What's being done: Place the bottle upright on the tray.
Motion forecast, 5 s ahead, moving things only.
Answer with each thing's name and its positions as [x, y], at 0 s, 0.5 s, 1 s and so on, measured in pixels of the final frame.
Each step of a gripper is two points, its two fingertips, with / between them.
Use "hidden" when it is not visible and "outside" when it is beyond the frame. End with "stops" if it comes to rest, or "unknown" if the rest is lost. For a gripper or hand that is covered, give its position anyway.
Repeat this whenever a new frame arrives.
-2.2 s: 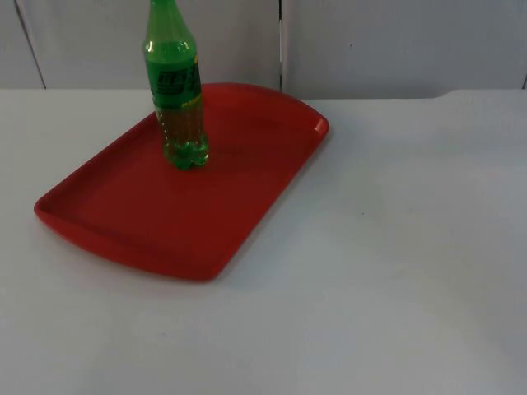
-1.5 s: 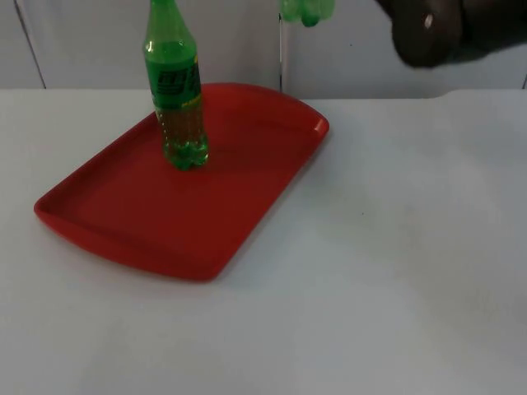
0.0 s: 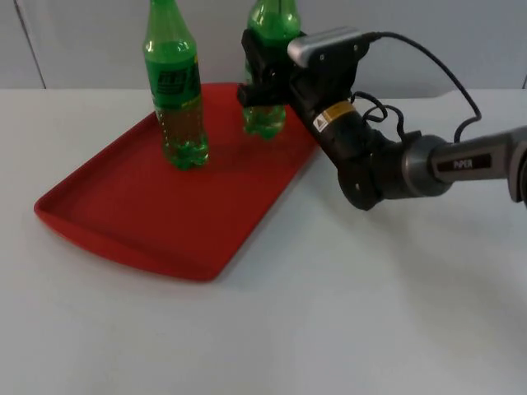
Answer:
green plastic soda bottle: [271, 56] [269, 68] [262, 69] [254, 72] stops
robot's right gripper: [251, 39]/[279, 32] [248, 52]/[275, 45] [238, 58]/[265, 47] [233, 63]/[266, 49] [224, 68]/[274, 46] [222, 69]/[272, 50] [214, 44]/[264, 24] [232, 63]/[283, 45] [266, 100]/[321, 83] [302, 113]/[365, 93] [294, 137]/[363, 110]

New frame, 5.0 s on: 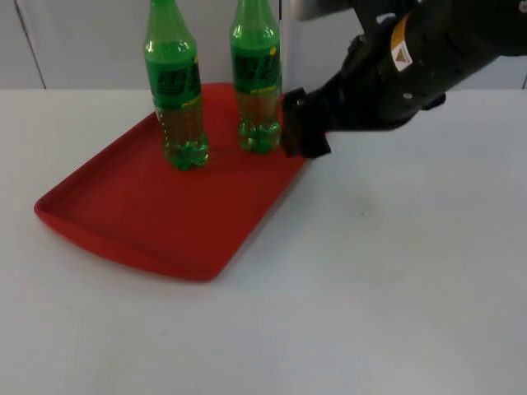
robot's right gripper: [294, 137]/[363, 110] [329, 190]/[401, 159] [388, 191]/[466, 157] [479, 128]/outside outside outside stops

